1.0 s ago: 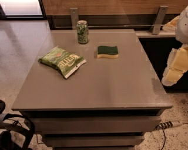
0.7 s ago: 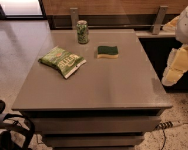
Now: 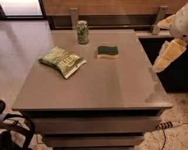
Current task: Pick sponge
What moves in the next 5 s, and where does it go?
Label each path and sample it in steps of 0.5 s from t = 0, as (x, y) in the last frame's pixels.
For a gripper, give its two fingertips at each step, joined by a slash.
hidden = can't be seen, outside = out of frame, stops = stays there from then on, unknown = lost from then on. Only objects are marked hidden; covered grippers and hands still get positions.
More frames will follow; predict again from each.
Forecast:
robot gripper: (155, 70)/(158, 25) (146, 68)/(152, 31) (138, 69)/(147, 38) (132, 69)/(141, 40) (128, 69)/(137, 42) (122, 66)/(132, 41) (116, 63)/(126, 40) (111, 61)/(121, 41) (109, 60)/(114, 46) (108, 58)/(112, 47) (107, 58)/(111, 48)

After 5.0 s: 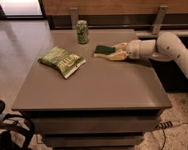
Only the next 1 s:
green and yellow sponge: (105, 52) (105, 50) (107, 45)
robot gripper: (107, 58)/(111, 48) (107, 56)/(112, 45) (110, 50)/(114, 38)

